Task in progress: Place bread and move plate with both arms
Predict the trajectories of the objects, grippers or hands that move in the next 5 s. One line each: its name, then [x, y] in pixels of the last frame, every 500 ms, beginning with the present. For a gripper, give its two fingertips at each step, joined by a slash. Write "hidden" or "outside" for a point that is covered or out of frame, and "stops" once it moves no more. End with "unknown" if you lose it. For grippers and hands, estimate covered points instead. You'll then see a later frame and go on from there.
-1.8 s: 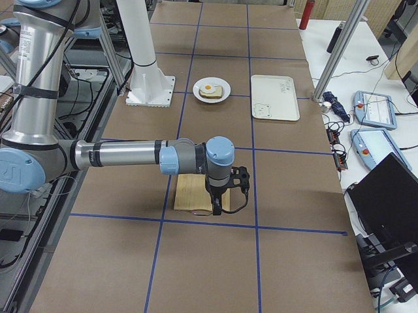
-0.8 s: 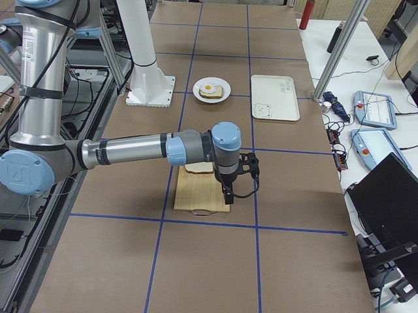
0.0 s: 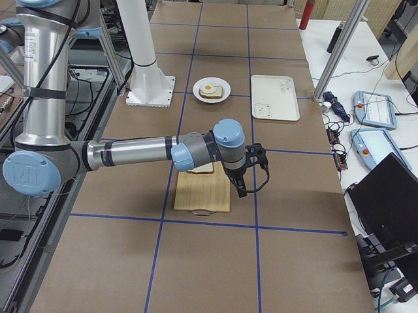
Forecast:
robot's right gripper: [235, 174]/[242, 194] [228, 161]/[231, 181] [219, 158]/[219, 176] [214, 156]/[213, 171] [210, 161]/[210, 174] [209, 166]/[209, 178] [209, 169]/[209, 175] [208, 168]/[209, 173] [208, 168]/[208, 170] [209, 169]/[209, 170] [213, 168]/[213, 169]

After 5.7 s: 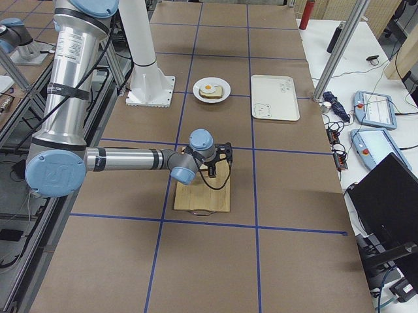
robot's right gripper: [214, 160]/[215, 175] [211, 162]/[212, 172] [210, 163]/[211, 172] [209, 168]/[209, 170] [208, 167]/[208, 170] [210, 163]/[210, 165] [214, 153]/[215, 155] [231, 120]/[231, 122] [230, 84]/[230, 86] [218, 84]/[218, 85] [215, 87]/[216, 89]

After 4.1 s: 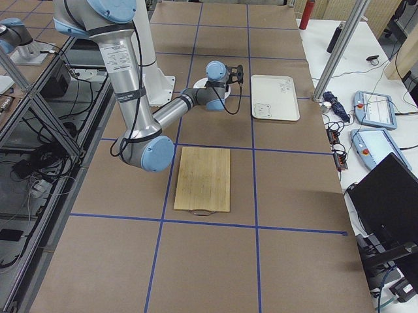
robot's left gripper: outside outside outside outside outside outside [236, 6]/[233, 6] [238, 25]/[237, 24] [231, 47]/[231, 44] [222, 60]/[221, 58] [214, 71]/[213, 70]
robot's right gripper: [228, 83]/[228, 84] [217, 84]/[217, 86] [216, 88]/[216, 89] [218, 87]/[219, 89] [230, 79]/[232, 92] [251, 86]/[252, 102] [260, 124]/[263, 139] [245, 171]/[251, 189] [225, 196]/[229, 218] [214, 200]/[217, 223] [214, 201]/[216, 223]

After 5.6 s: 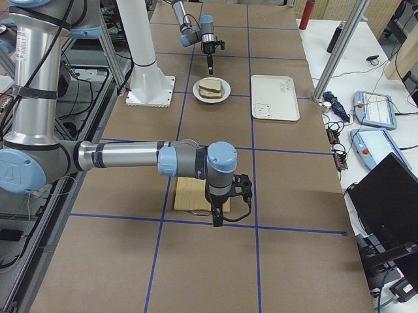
plain bread slice: [210, 85] [210, 85] [210, 85] [209, 86] [210, 86] [225, 85] [245, 85] [264, 84] [272, 87] stops
round white plate: [212, 90] [212, 90] [212, 90] [211, 91] [211, 91] [227, 90] [247, 89] [267, 88] [275, 90] stops
bread slice with fried egg: [210, 91] [210, 91] [210, 92] [210, 92] [210, 93] [226, 92] [246, 91] [267, 90] [275, 92] stops
robot's left gripper: [212, 76]/[212, 76] [211, 79]/[211, 79] [208, 83]/[208, 82] [208, 84]/[208, 83] [207, 82]/[207, 82] [215, 80]/[215, 80] [230, 76]/[230, 75] [252, 81]/[253, 81] [263, 87]/[263, 87] [263, 88]/[265, 87] [254, 82]/[262, 78]

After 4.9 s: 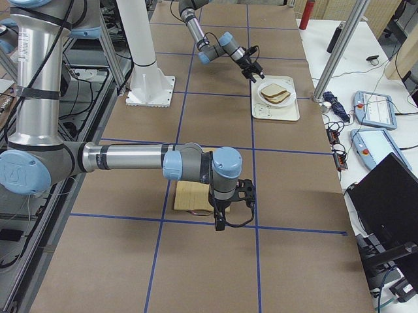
robot's left gripper: [257, 84]/[264, 80] [246, 77]/[252, 74] [241, 67]/[240, 70] [251, 44]/[244, 52] [257, 13]/[250, 20] outside/[243, 6] outside/[231, 2] outside/[225, 2] stops
robot's right gripper: [216, 204]/[218, 227] [216, 205]/[218, 228] [214, 207]/[216, 230] [213, 210]/[215, 233] stops

